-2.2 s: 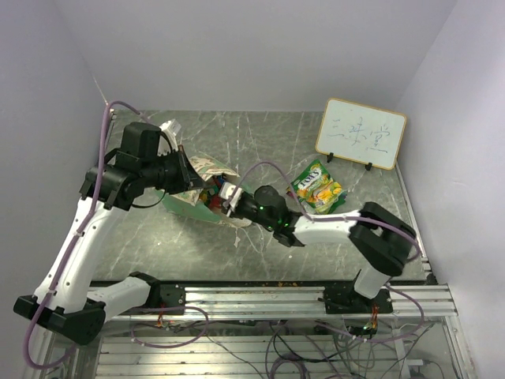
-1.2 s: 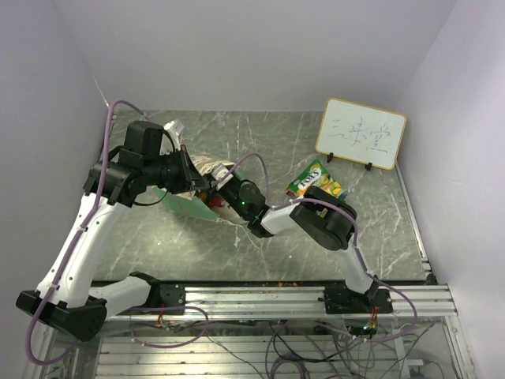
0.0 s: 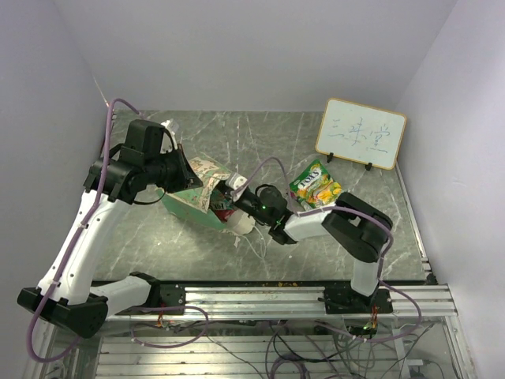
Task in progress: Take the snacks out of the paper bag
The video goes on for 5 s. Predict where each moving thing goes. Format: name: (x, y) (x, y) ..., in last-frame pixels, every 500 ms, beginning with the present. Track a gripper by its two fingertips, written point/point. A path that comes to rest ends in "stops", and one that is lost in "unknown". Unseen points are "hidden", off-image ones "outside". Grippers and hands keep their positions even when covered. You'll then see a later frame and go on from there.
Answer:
green paper bag: (202, 195) (203, 195) (202, 194) (203, 194) (206, 197) (206, 189) (192, 176) (145, 175) (166, 188) (169, 197) (168, 201)
teal Fox's candy packet: (219, 202) (223, 203) (225, 202) (226, 203) (233, 204) (255, 203) (266, 180) (281, 191) (273, 231) (278, 235) (278, 235)
green and yellow Fox's candy packet: hidden hidden hidden hidden hidden (208, 187) (202, 179) hidden hidden hidden (166, 208)
small red snack packet: (224, 212) (226, 215) (228, 214) (229, 215) (228, 219) (226, 209) (223, 193) hidden (193, 186) (187, 202) (183, 214)
robot's left gripper: (202, 183)/(202, 183) (203, 176)/(203, 176) (205, 176)/(205, 176) (204, 177)/(204, 177) (195, 172)/(195, 172) (173, 160)/(173, 160) (152, 117)/(152, 117) (154, 110)/(154, 110) (185, 156)/(185, 156) (185, 189)/(185, 189) (166, 195)/(166, 195)
robot's right gripper: (214, 185)/(215, 184) (224, 189)/(225, 188) (222, 198)/(236, 187) (220, 191)/(221, 190) (235, 200)/(237, 199) (263, 213)/(264, 211) (278, 169)/(280, 168) (279, 196)/(281, 195) (273, 229)/(276, 227) (278, 203)/(293, 196) (243, 210)/(253, 195)

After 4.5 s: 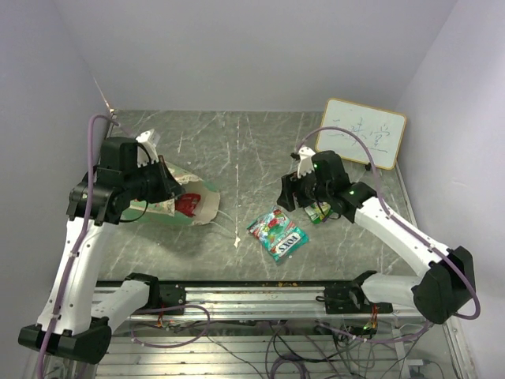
green and yellow Fox's candy packet: hidden (166, 208) (166, 209) (166, 210) (166, 210) hidden hidden hidden hidden (175, 209) (179, 209)
small red snack packet: (187, 204) (183, 215) (181, 218) (180, 218) (177, 220) (179, 221) (183, 223) (186, 223) (187, 221) (189, 219) (193, 216)
robot's left gripper: (185, 190)/(185, 190) (165, 195)/(165, 195) (180, 197)/(180, 197) (178, 198)/(178, 198) (178, 200)/(178, 200) (177, 202)/(177, 202) (178, 202)/(178, 202) (178, 200)/(178, 200) (177, 199)/(177, 199) (173, 194)/(173, 194) (173, 190)/(173, 190)
robot's right gripper: (277, 202)/(292, 194) (241, 212)/(251, 198) (210, 247)/(210, 234) (176, 227)/(180, 218) (167, 224)/(176, 212) (165, 219)/(174, 200) (159, 214)/(167, 190) (165, 206)/(170, 192) (168, 198)/(168, 197) (171, 196)/(171, 195) (184, 194)/(185, 193)

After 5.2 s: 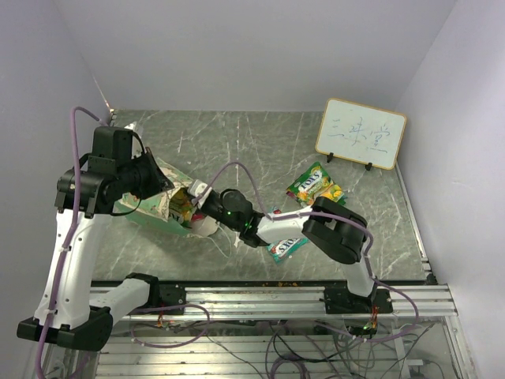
green paper bag: (164, 201) (167, 201) (169, 201) (170, 202) (172, 202) (174, 202) (174, 202) (174, 202) (169, 201) (165, 201) (163, 201)
green and yellow Fox's candy packet: (180, 208) (188, 208) (216, 212) (249, 218) (261, 224) (273, 230) (274, 232) stops
small red snack packet: (195, 216) hidden hidden (190, 214) (190, 214) (190, 215) (190, 215) (190, 215) (187, 214) (182, 211) (177, 209)
robot's left gripper: (173, 185)/(173, 185) (176, 178)/(176, 178) (179, 172)/(179, 172) (175, 171)/(175, 171) (174, 172)/(174, 172) (176, 186)/(176, 186) (176, 186)/(176, 186) (176, 186)/(176, 186) (174, 187)/(174, 187) (174, 188)/(174, 188) (178, 192)/(178, 192)
robot's right gripper: (184, 192)/(185, 191) (192, 190)/(192, 189) (224, 206)/(225, 205) (259, 206)/(260, 205) (287, 218)/(288, 218) (291, 226)/(291, 226) (291, 225)/(294, 224) (264, 217)/(273, 209) (205, 226)/(206, 208) (187, 213)/(183, 194) (180, 206)/(175, 190)

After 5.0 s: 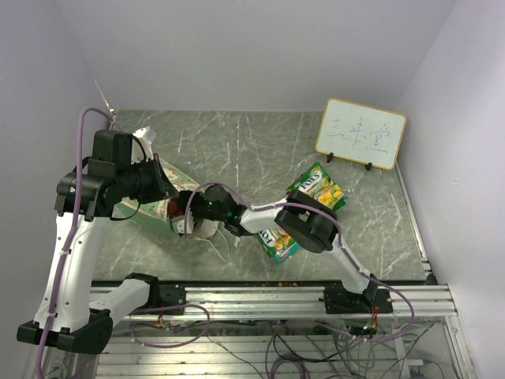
purple Fox's candy packet: hidden hidden (182, 213) (190, 218) (193, 218) (195, 218) (194, 217) (194, 217) (193, 215) stops
small red snack packet: (177, 209) (175, 209) (182, 218) (187, 227) (188, 227) (189, 227) (189, 227) (189, 227) (188, 227) (186, 224) (188, 223)
robot's left gripper: (178, 193)/(178, 193) (177, 197)/(177, 197) (173, 199)/(173, 199) (177, 190)/(177, 190) (180, 184)/(180, 184) (182, 181)/(182, 181) (184, 180)/(184, 180) (183, 180)/(183, 180) (184, 181)/(184, 181) (183, 184)/(183, 184) (173, 178)/(173, 178)
robot's right gripper: (179, 205)/(174, 189) (176, 193)/(175, 188) (183, 192)/(183, 191) (198, 214)/(198, 213) (205, 227)/(211, 213) (197, 231)/(207, 230) (191, 218)/(202, 224) (192, 218)/(205, 225) (187, 217)/(197, 222) (187, 219)/(188, 219) (193, 213)/(194, 212)

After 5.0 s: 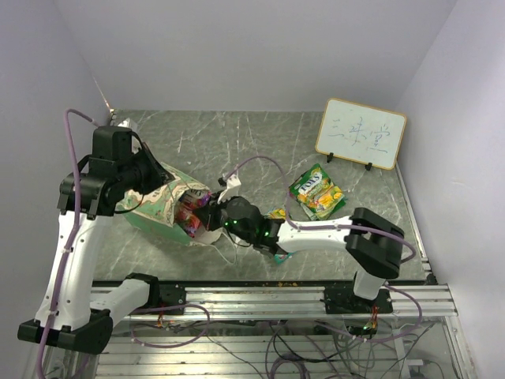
purple Fox's candy packet: (192, 212) (218, 214) (265, 198) (276, 213) (276, 221) (279, 225) (281, 228) stops
small red snack packet: (188, 223) (193, 214) (193, 215) (193, 215) (193, 215) (193, 216) (193, 217) (193, 217) (192, 217) (190, 216) (187, 213)
robot's left gripper: (173, 177)/(173, 177) (168, 162)/(168, 162) (164, 164)/(164, 164) (166, 162)/(166, 162) (171, 164)/(171, 164) (174, 165)/(174, 165) (171, 168)/(171, 168) (169, 174)/(169, 174) stops
robot's right gripper: (193, 211)/(194, 210) (220, 214)/(221, 213) (268, 200)/(269, 199) (278, 207)/(278, 207) (284, 218)/(284, 218) (287, 225)/(287, 225) (289, 216)/(298, 214) (237, 232)/(235, 209) (209, 228)/(201, 215) (202, 229)/(193, 218) (193, 218)/(193, 217)

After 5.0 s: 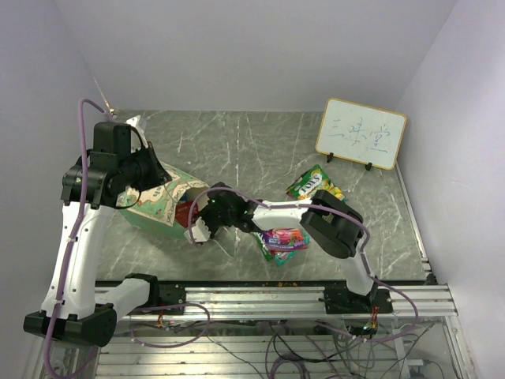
small red snack packet: (187, 213) (201, 216) (249, 205) hidden (324, 176) (323, 182) hidden (331, 209) (332, 212) stops
green and yellow Fox's candy packet: (317, 193) (317, 193) (317, 193) (317, 193) (317, 193) (317, 194) (319, 199) (327, 219) stops
robot's left gripper: (171, 178)/(171, 178) (172, 178)/(172, 178) (171, 178)/(171, 178) (171, 178)/(171, 178) (171, 178)/(171, 178) (171, 178)/(171, 178) (171, 179)/(171, 179) (171, 181)/(171, 181) (174, 182)/(174, 182) (177, 186)/(177, 186) (173, 195)/(173, 195)
robot's right gripper: (194, 219)/(193, 218) (210, 221)/(210, 220) (257, 215)/(257, 213) (309, 185)/(310, 184) (320, 183)/(321, 183) (311, 191)/(320, 186) (259, 208)/(266, 184) (206, 230)/(202, 209) (191, 224)/(189, 206) (176, 215)/(176, 193) (182, 205)/(184, 195)

